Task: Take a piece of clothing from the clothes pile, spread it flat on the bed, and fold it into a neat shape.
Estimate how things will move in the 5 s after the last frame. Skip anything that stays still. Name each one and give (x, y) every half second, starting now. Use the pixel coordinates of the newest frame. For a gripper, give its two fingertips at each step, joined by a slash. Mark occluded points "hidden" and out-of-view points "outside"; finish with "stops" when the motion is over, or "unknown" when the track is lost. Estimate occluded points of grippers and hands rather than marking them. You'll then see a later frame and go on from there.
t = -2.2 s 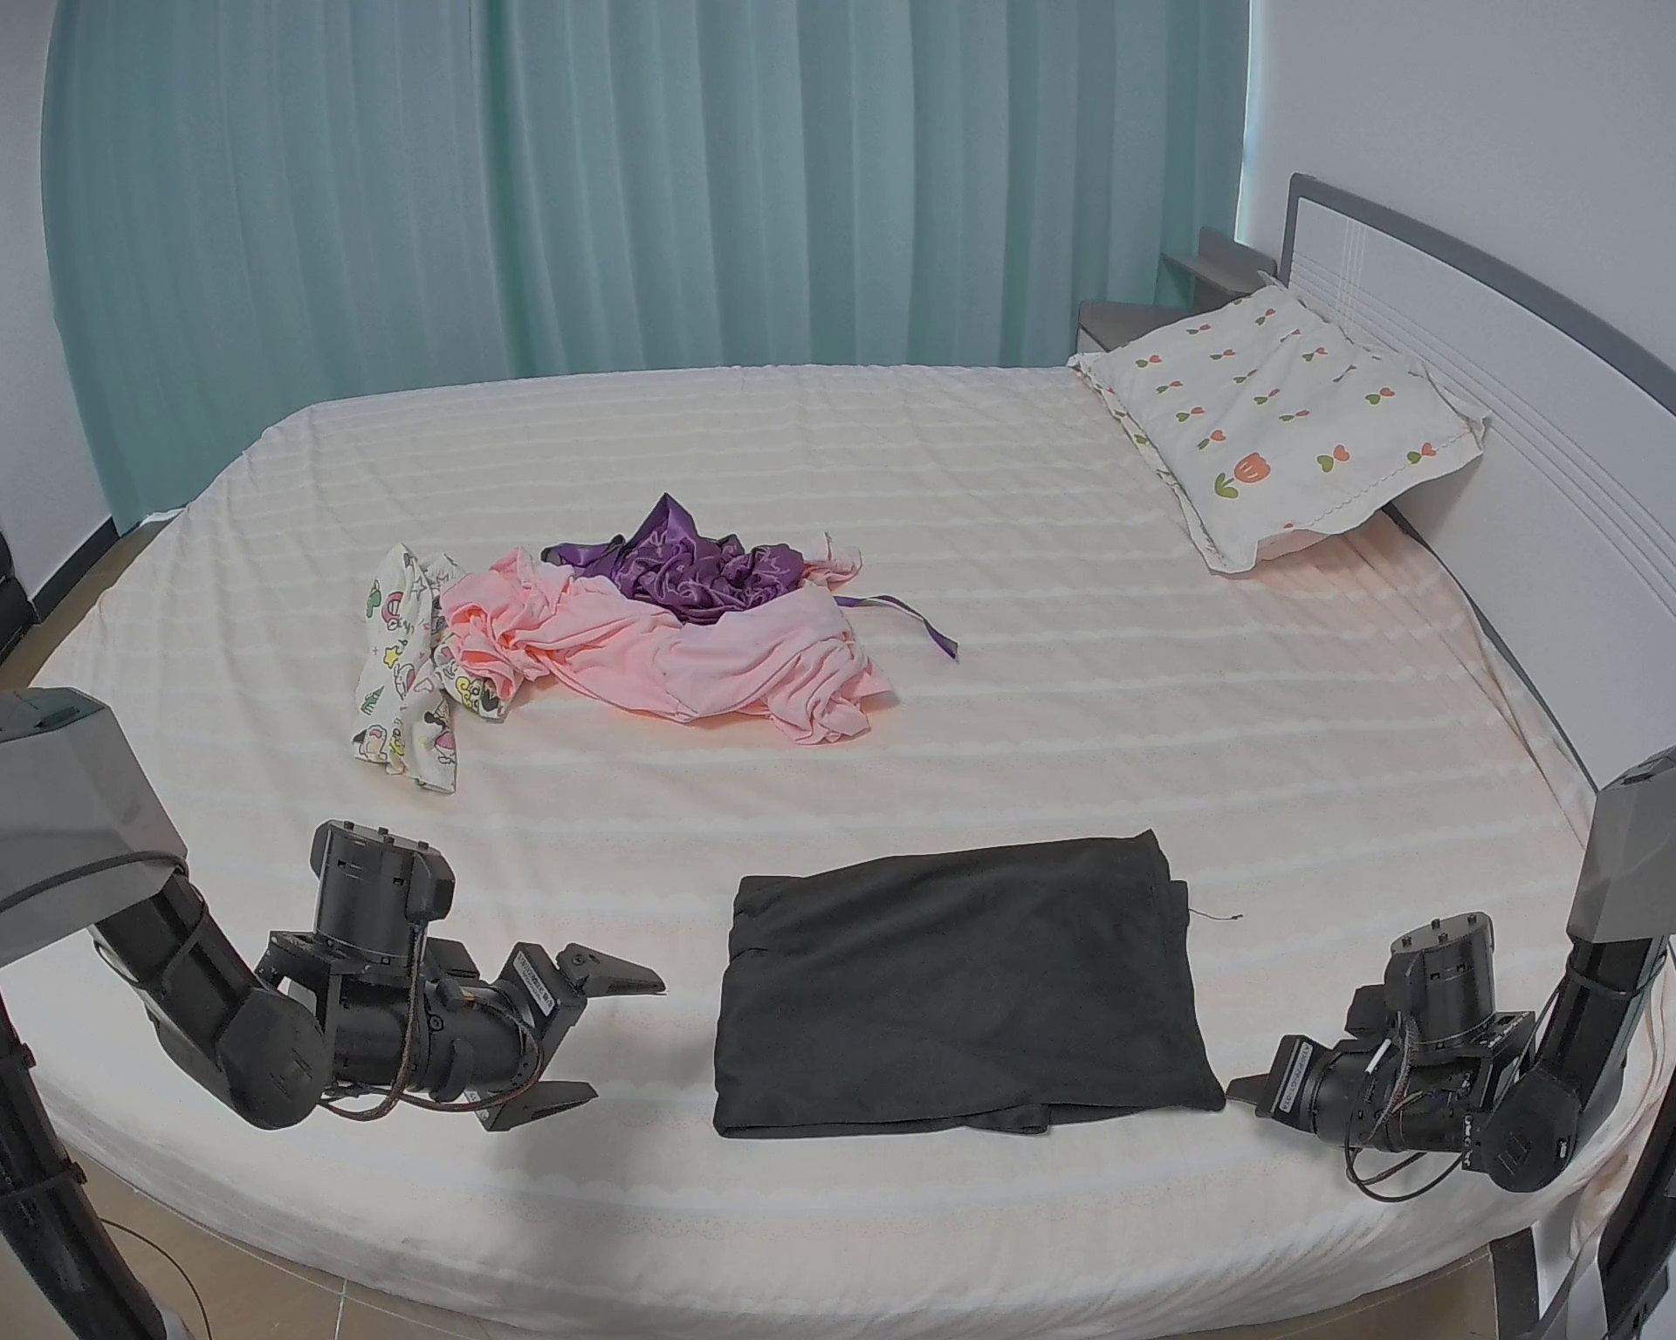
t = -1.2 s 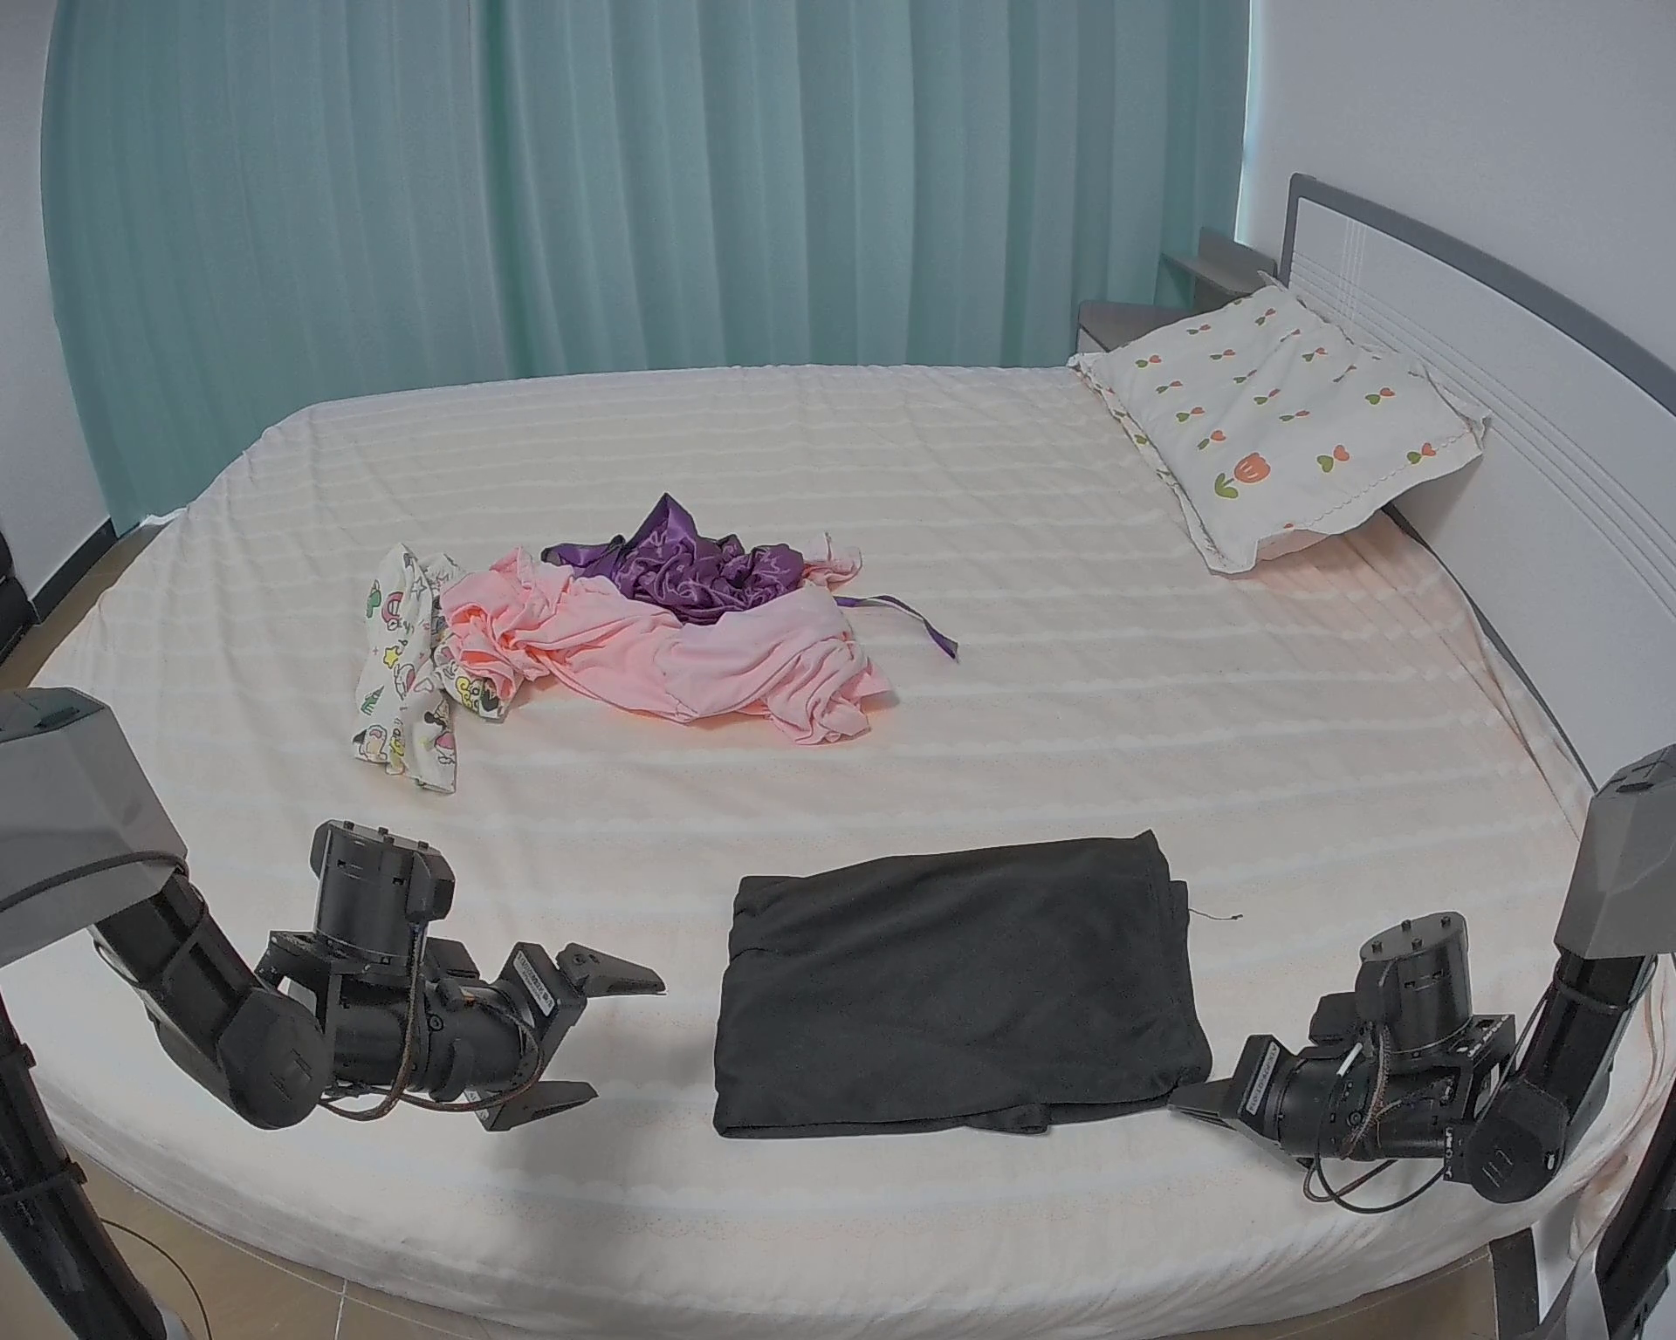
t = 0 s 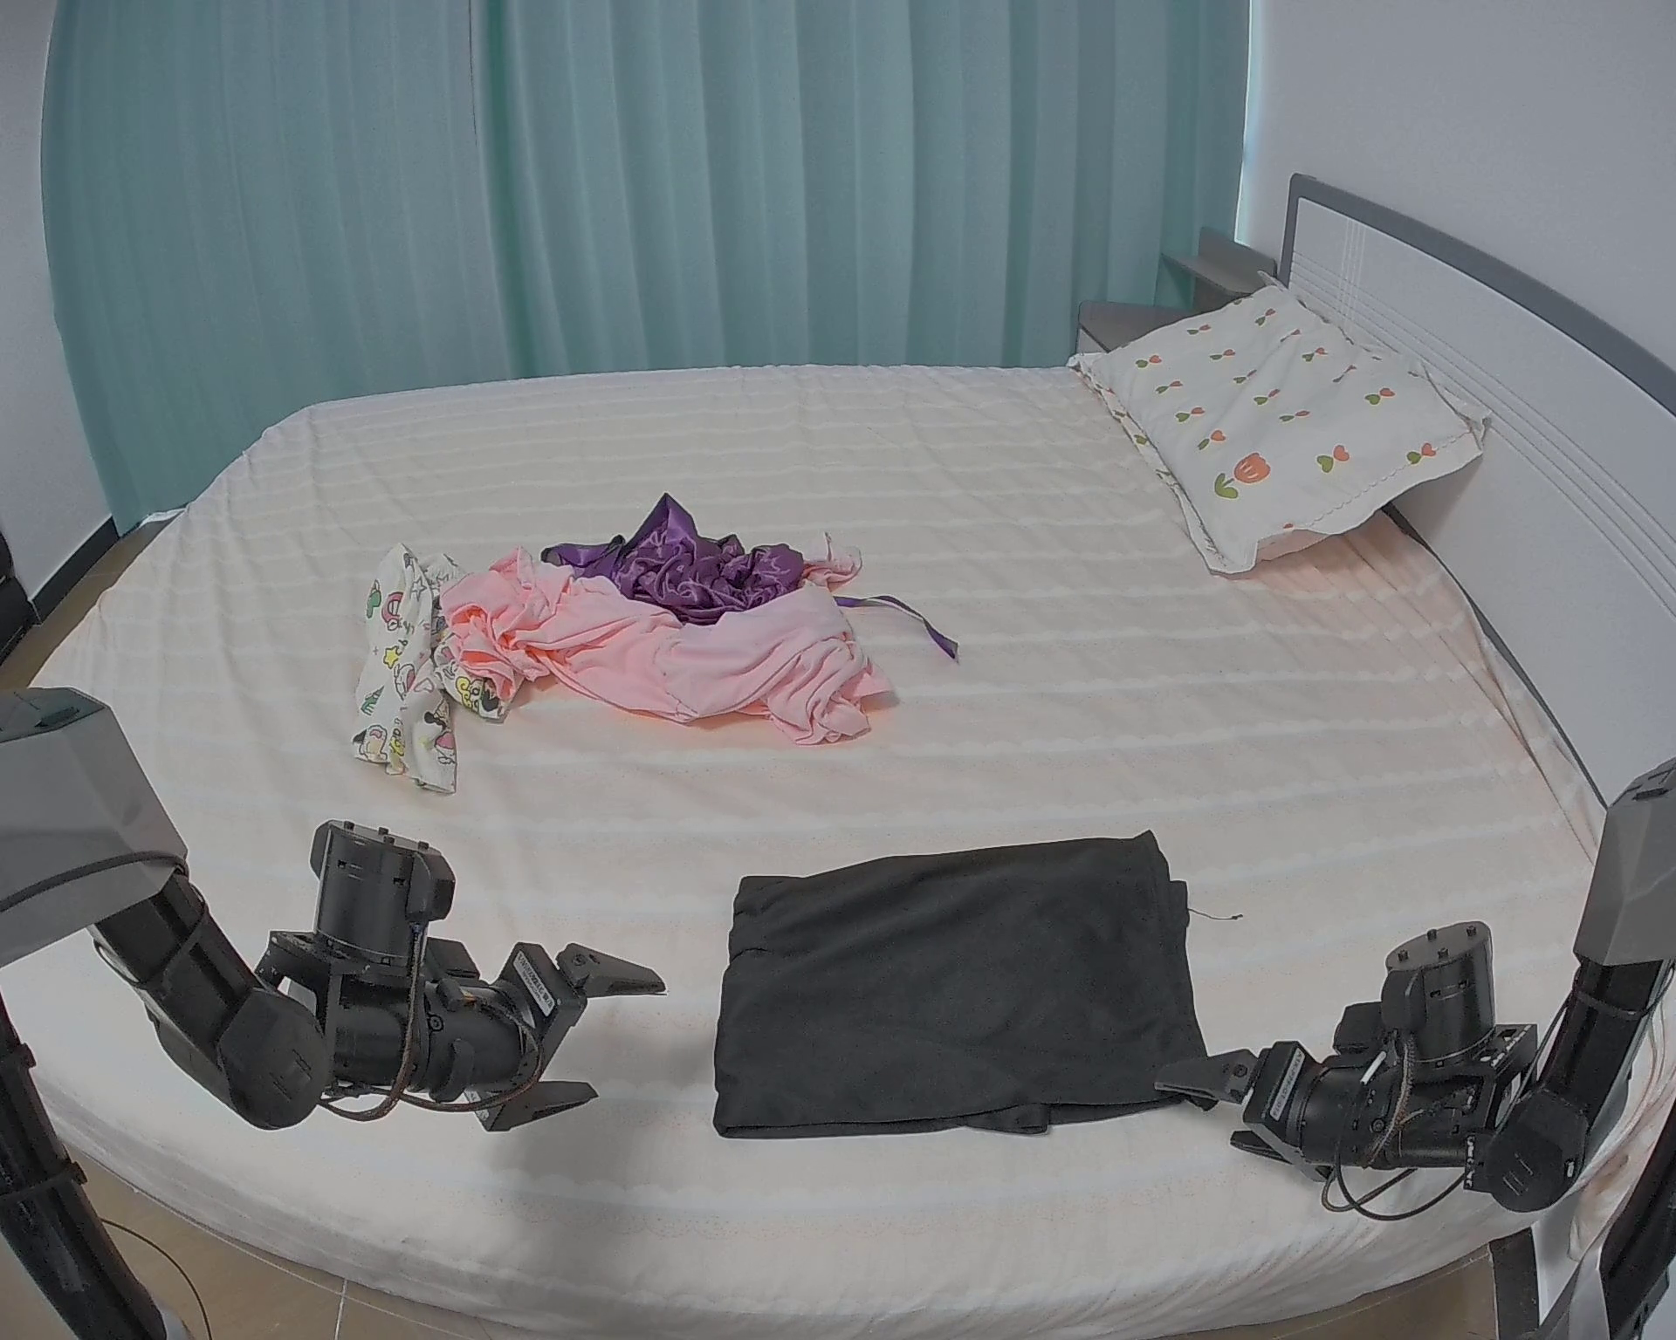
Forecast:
black folded garment: (956, 992) (960, 993) (966, 996) (969, 997) (956, 999) (924, 1002) (924, 1005) (924, 1005) (921, 1005) (904, 1005) (871, 1007)
robot's left gripper: (595, 1090)/(662, 986) (595, 1090)/(662, 986) (595, 1090)/(662, 986) (593, 1090)/(660, 988) (650, 1077)/(729, 979) (670, 1054)/(765, 977) (677, 1014)/(774, 964) (717, 986)/(809, 938) (759, 978)/(770, 972) (731, 977)/(740, 972) (681, 972)/(690, 967)
robot's right gripper: (1164, 1077)/(1236, 1134) (1154, 1050)/(1188, 1088) (1180, 1100)/(1185, 1105) (1160, 1055)/(1215, 1112) (1181, 1041)/(1238, 1109) stops

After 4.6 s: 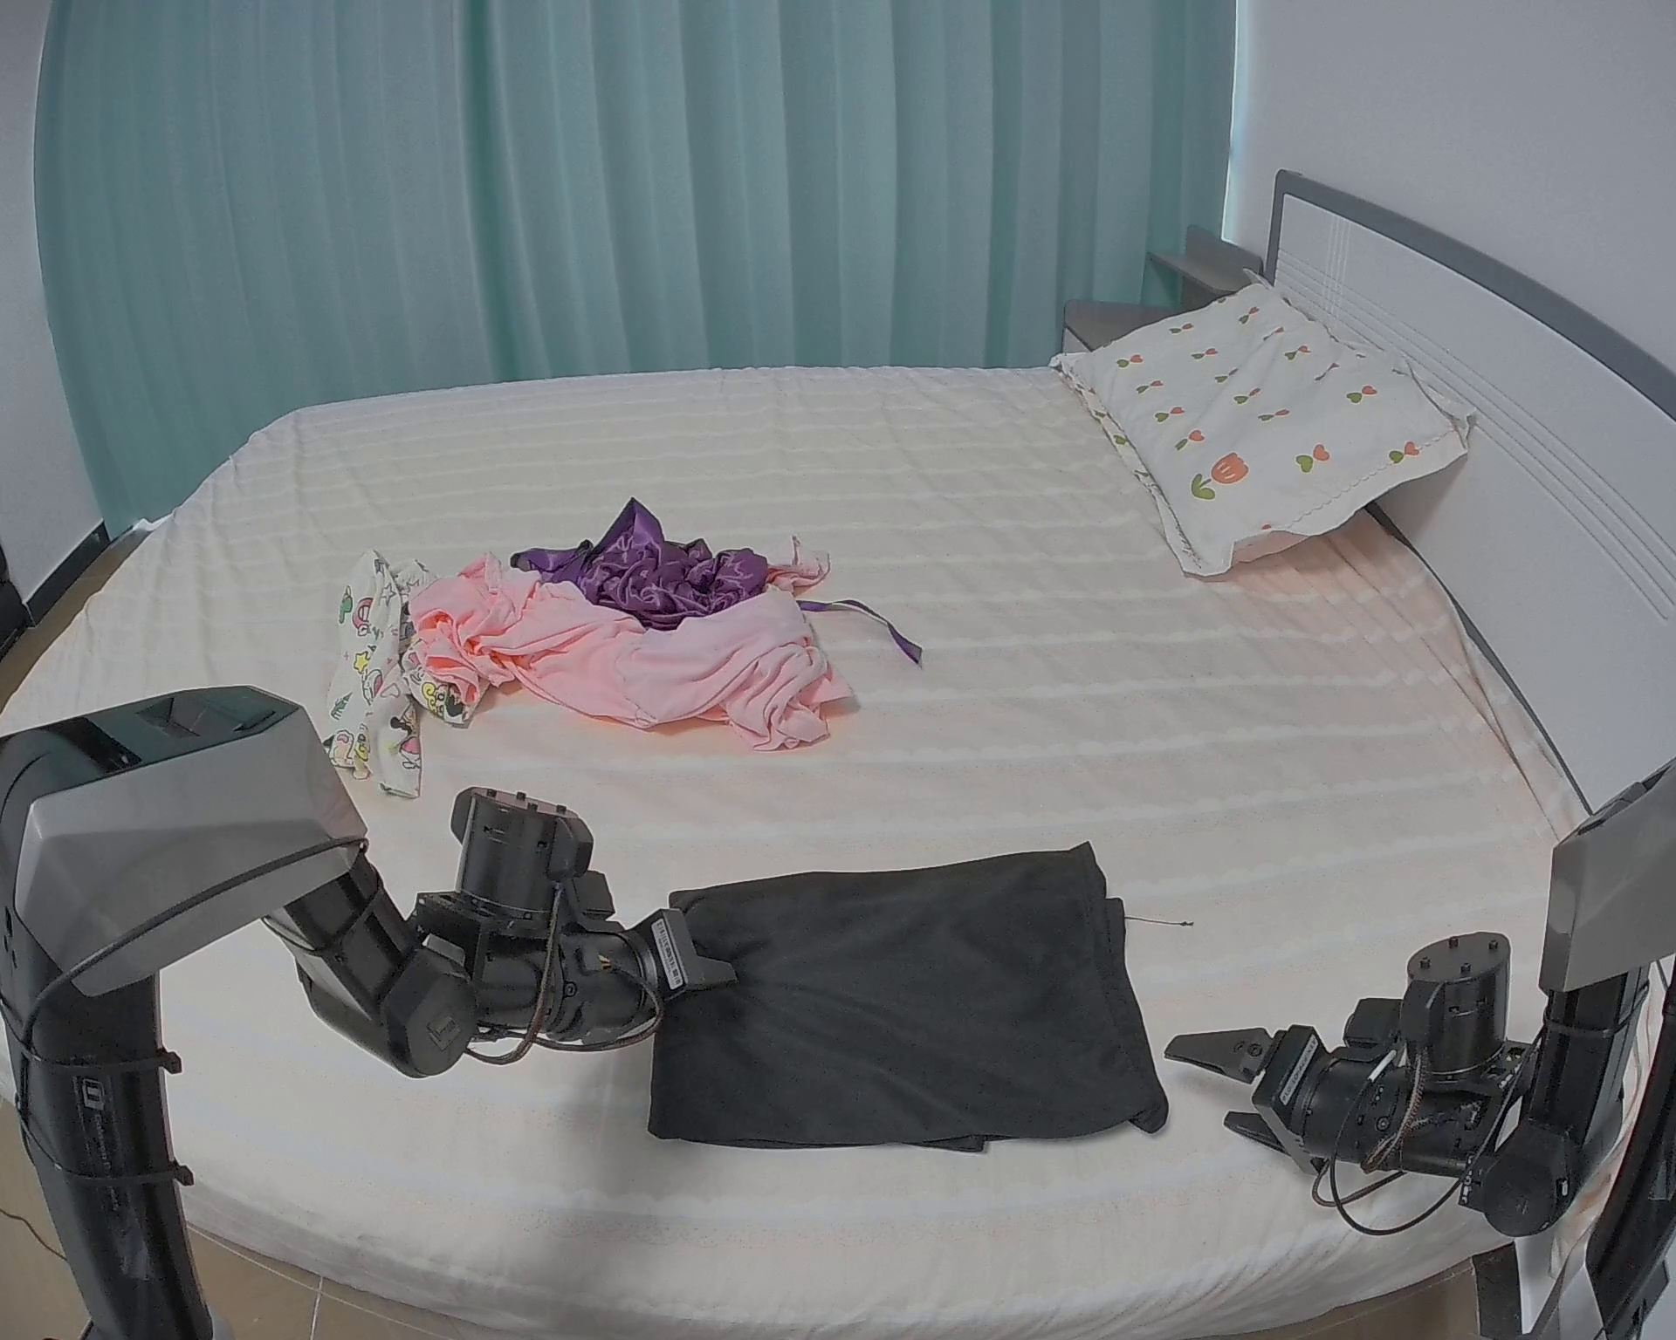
black folded garment: (901, 1005) (864, 1008) (824, 1016) (783, 1023) (782, 1034) (780, 1044) (782, 1045) (786, 1047) (790, 1050) stops
robot's left gripper: (722, 978)/(731, 973) (676, 974)/(684, 969) (640, 980)/(648, 975) (593, 984)/(601, 978) (584, 995)/(593, 988) (529, 1038)/(602, 970) (485, 1042)/(543, 959) (489, 1056)/(548, 973) (517, 1085)/(582, 1009) (542, 1104)/(617, 1076) (563, 1148)/(639, 1122)
robot's right gripper: (1174, 1045)/(1231, 1114) (1173, 1047)/(1229, 1116) (1173, 1049)/(1229, 1118) (1168, 1052)/(1225, 1120) (1166, 1053)/(1224, 1121) (1098, 1086)/(1167, 1138) (959, 1142)/(1051, 1162) (987, 1167)/(999, 1168) (1008, 1185)/(1028, 1188) (967, 1175)/(1064, 1189) (969, 1170)/(1064, 1184)

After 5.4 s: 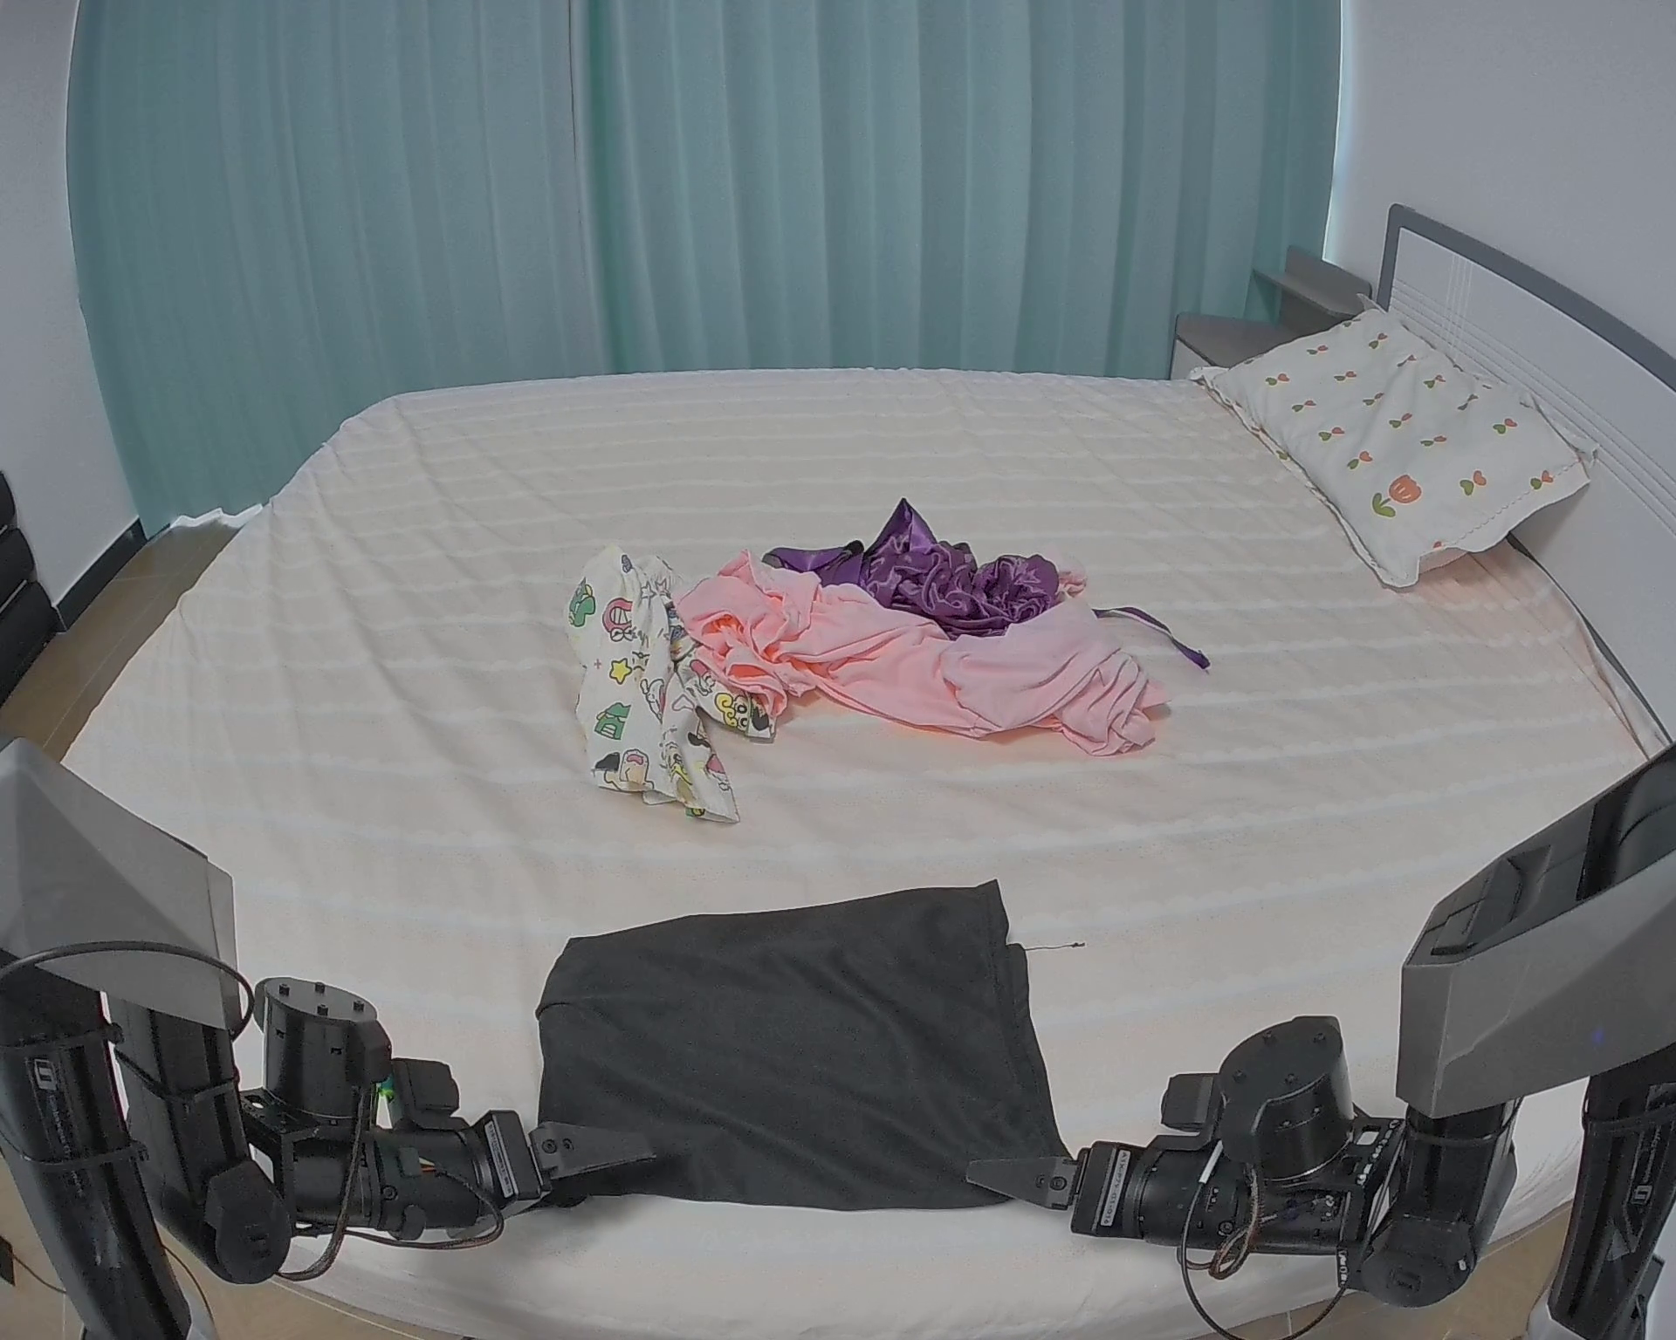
robot's left gripper: (573, 1187)/(647, 1143) (536, 1153)/(608, 1108) (511, 1105)/(582, 1054) (577, 984)/(639, 903) (609, 1012)/(686, 942) (599, 1010)/(673, 939) (597, 1025)/(671, 955) (598, 1037)/(673, 969) (598, 1040)/(673, 972) (590, 1004)/(662, 935) (499, 905)/(577, 847)
robot's right gripper: (976, 1165)/(1070, 1181) (984, 1158)/(1078, 1176) (989, 1153)/(1082, 1172) (994, 1130)/(1084, 1151) (1013, 1012)/(1099, 1041) (942, 866)/(1033, 911) (971, 866)/(983, 873) (997, 856)/(1001, 859) (963, 821)/(1037, 868) (1048, 836)/(1128, 894) (1234, 777)/(1307, 840)

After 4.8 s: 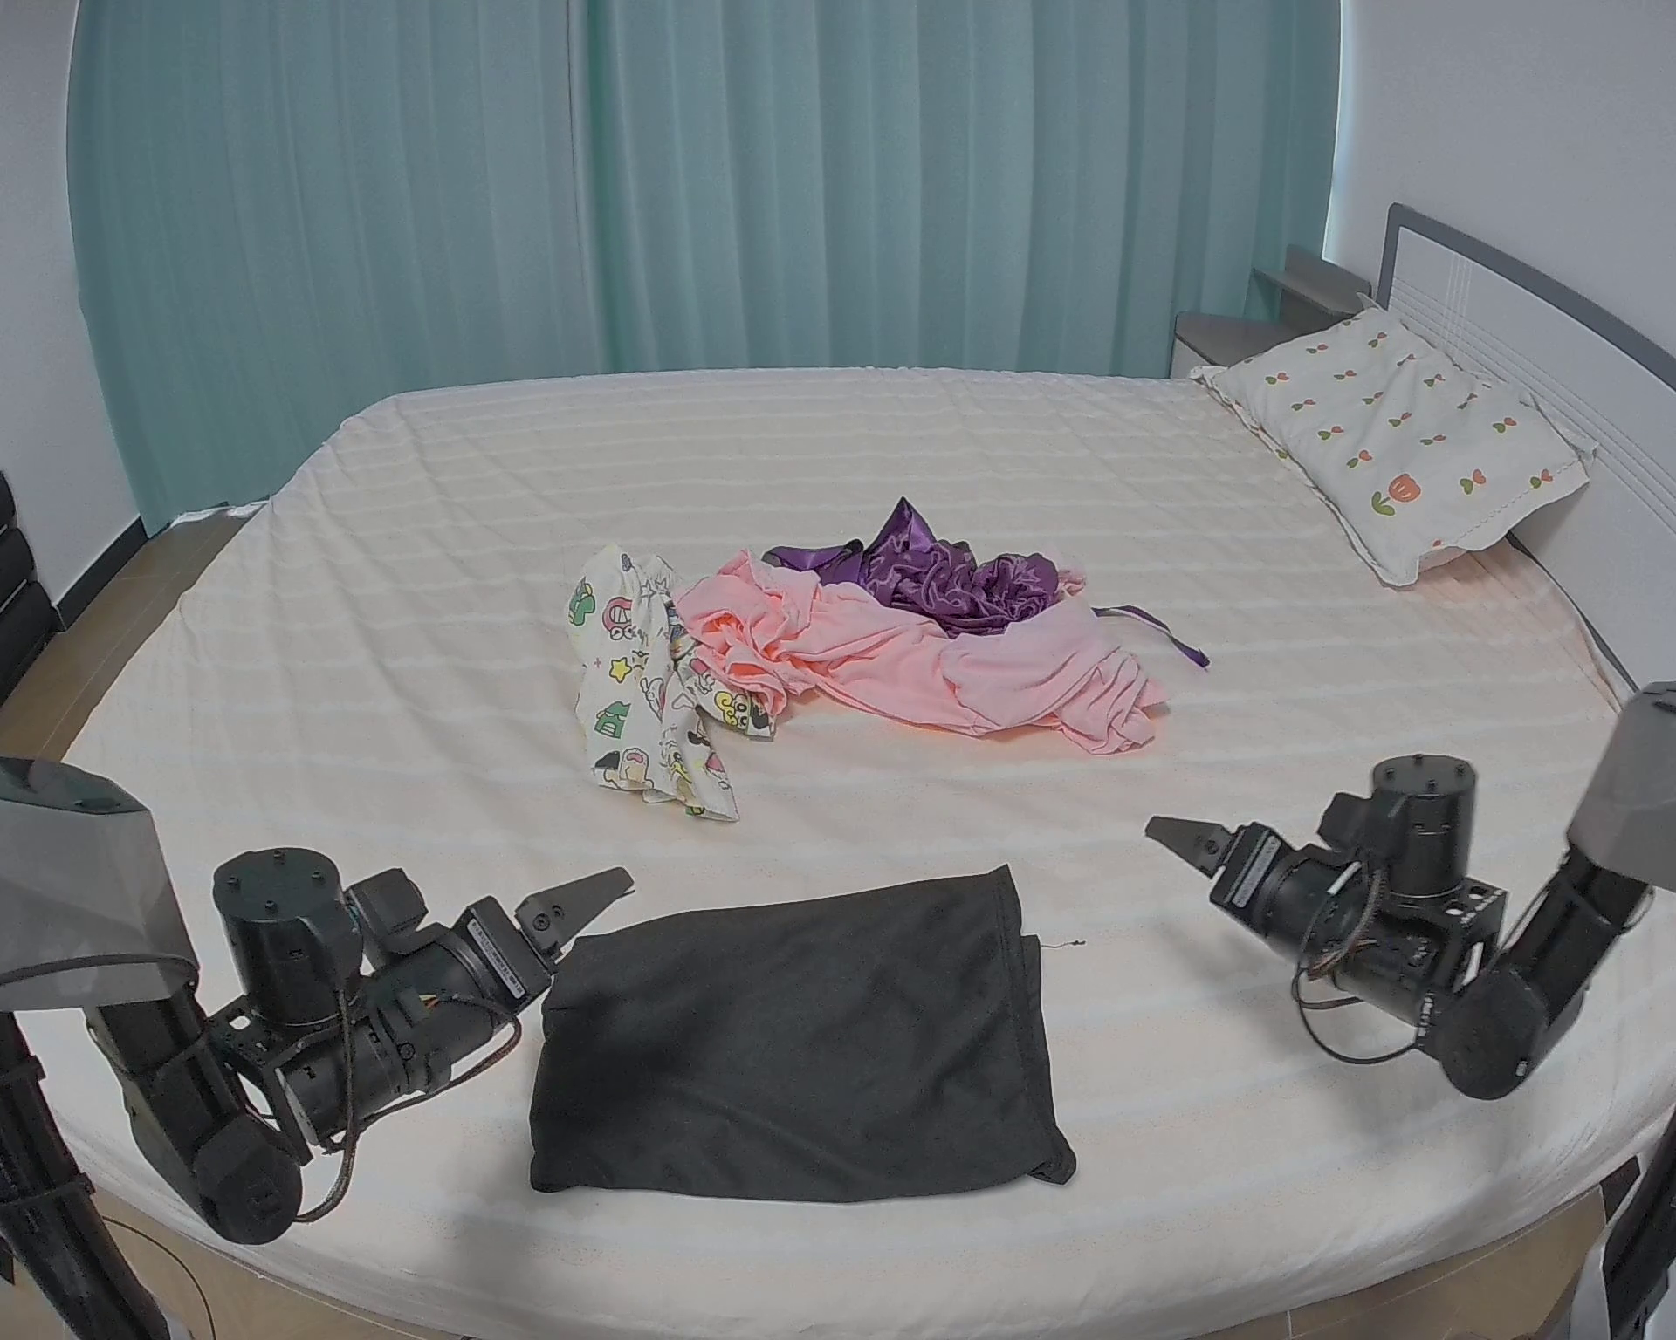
robot's left gripper: (556, 949)/(627, 881) (395, 858)/(479, 809) (283, 908)/(367, 858) (147, 1041)/(232, 1013) (95, 1118)/(185, 1132) (40, 1116)/(138, 1129) (50, 1113)/(160, 1152) (79, 1116)/(198, 1180) stops
robot's right gripper: (1153, 824)/(1231, 885) (1358, 770)/(1428, 821) (1502, 957)/(1569, 950) (1549, 1114)/(1627, 1072) (1609, 1100)/outside (1604, 1106)/outside (1580, 1128)/(1670, 1071) (1574, 1133)/(1664, 1073) (1582, 1123)/(1674, 1048) (1568, 1135)/(1659, 1073) (1567, 1136)/(1658, 1073)

